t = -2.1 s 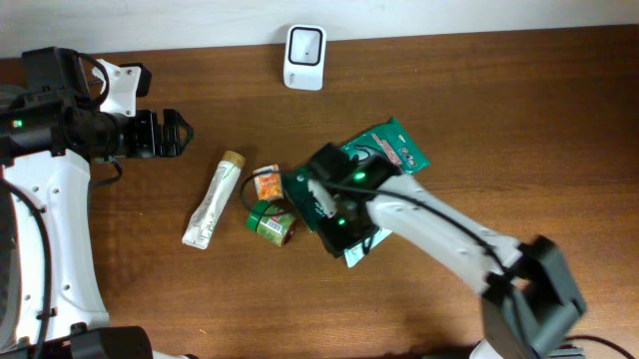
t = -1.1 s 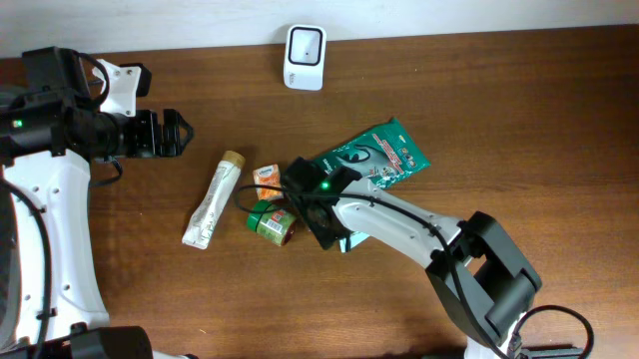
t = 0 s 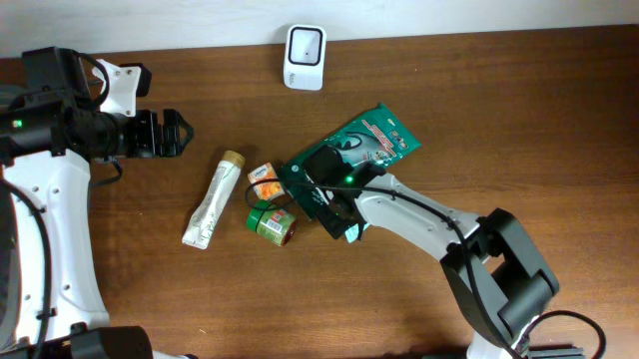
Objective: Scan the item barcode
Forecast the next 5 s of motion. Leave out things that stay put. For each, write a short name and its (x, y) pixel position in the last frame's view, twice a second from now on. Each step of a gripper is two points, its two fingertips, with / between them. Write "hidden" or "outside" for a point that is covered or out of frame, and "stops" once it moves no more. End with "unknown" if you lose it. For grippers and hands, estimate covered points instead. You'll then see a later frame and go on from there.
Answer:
mint green wipes packet: (359, 214) (360, 219) (353, 231) (345, 238) (346, 239) (352, 234) (425, 211) (447, 212) (451, 213) (452, 218) (402, 217)
robot's right gripper: (331, 223)/(354, 205) (343, 212)/(344, 211) (330, 217)/(330, 217) (353, 211)/(376, 208) (344, 231)/(360, 227) (362, 229)/(362, 229) (453, 186)/(454, 186) (417, 203)/(449, 197) (428, 214)/(453, 205) (452, 214)/(454, 214) (376, 209)/(376, 209)

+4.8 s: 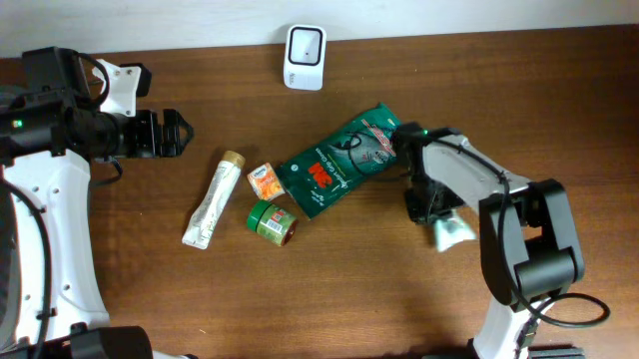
mint green wipes packet: (449, 222) (348, 210) (387, 212) (396, 213) (404, 214) (394, 221) (394, 221) (394, 221) (374, 225) (377, 221) (376, 152)
robot's right gripper: (434, 221)/(434, 221) (350, 211)/(350, 211) (391, 210)/(399, 211) (413, 181)/(419, 182) (434, 177)/(434, 177) (371, 200)/(375, 199) (419, 166)/(443, 166) (405, 217)/(428, 221) (387, 222)/(391, 223) (391, 214)/(391, 214) (416, 172)/(416, 172)

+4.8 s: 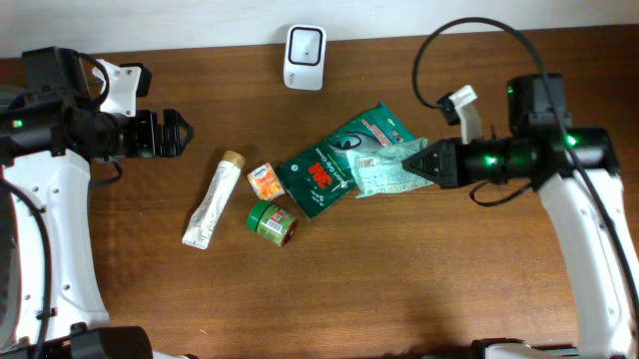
mint green wipes packet: (389, 168) (350, 120) (329, 95) hidden (323, 28) (322, 21) (411, 78) (504, 154) hidden hidden (502, 182)
robot's left gripper: (137, 134)/(189, 131) (137, 134)/(189, 131) (137, 134)/(189, 131) (137, 134)/(189, 131) (137, 134)/(189, 131) (137, 134)/(189, 131) (137, 134)/(189, 131) (137, 134)/(189, 131) (137, 134)/(189, 131) (137, 134)/(189, 131) (112, 130)/(165, 122)
robot's right gripper: (407, 163)/(407, 163) (384, 155)/(385, 155) (338, 45)/(339, 45) (317, 13)/(317, 13) (316, 19)/(316, 18) (330, 17)/(330, 17) (465, 87)/(466, 87) (520, 146)/(525, 149) (441, 115)/(485, 123) (292, 189)/(325, 164) (266, 211)/(295, 181)

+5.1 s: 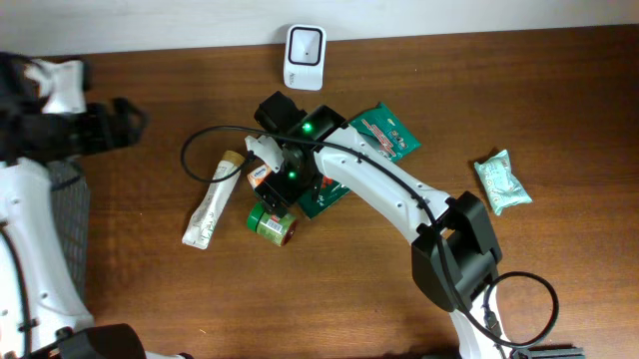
small jar with green lid: (272, 222) (272, 222) (272, 222) (260, 179) (248, 136) (239, 110) (237, 111) (245, 117) stops
robot's left gripper: (89, 132)/(143, 119) (63, 144)/(115, 123) (82, 137)/(134, 119) stops
robot's right gripper: (266, 210)/(294, 181) (257, 230)/(280, 203) (256, 233)/(272, 214) (245, 152)/(260, 137) (222, 85)/(237, 70) (236, 119)/(248, 104) (227, 118)/(237, 103) (237, 137)/(259, 106) (265, 135)/(295, 108) (240, 92)/(281, 60) (224, 98)/(262, 81)

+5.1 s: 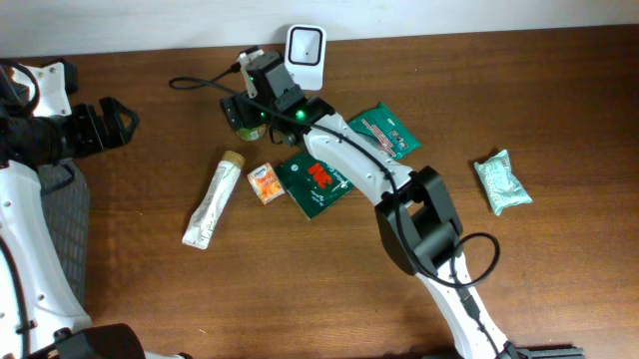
small jar with green lid: (248, 119) (254, 119) (261, 119) (274, 127) (306, 149) (325, 150) (331, 150) (333, 150) (335, 150) (340, 156) (336, 179)
robot's right gripper: (222, 105)/(259, 88) (230, 119)/(261, 103) (235, 120)/(259, 108) (256, 108)/(283, 94) (280, 158)/(305, 144) (314, 153)/(347, 138) (315, 127)/(360, 106) (307, 135)/(343, 119) (316, 145)/(344, 132) (329, 145)/(354, 136) (318, 169)/(341, 164)

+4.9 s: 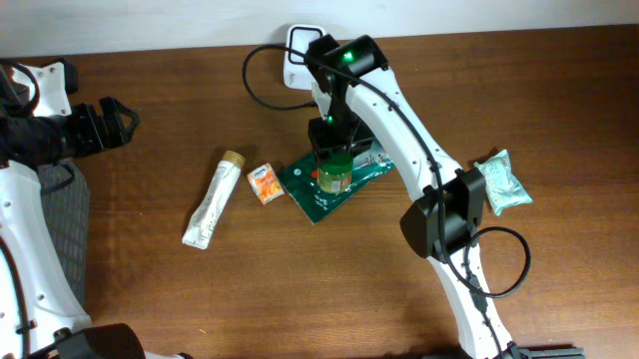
small jar with green lid: (334, 172) (342, 206) (349, 226) (358, 241) (345, 194) (327, 145) (305, 145) (299, 135) (312, 116) hidden hidden
robot's right gripper: (320, 164)/(343, 158) (328, 199)/(351, 195) (335, 220)/(359, 216) (342, 232)/(367, 228) (338, 224)/(363, 219) (316, 127)/(340, 122) (299, 122)/(320, 134) (303, 109)/(316, 133) (311, 124)/(333, 136) outside (283, 12)/(303, 6)

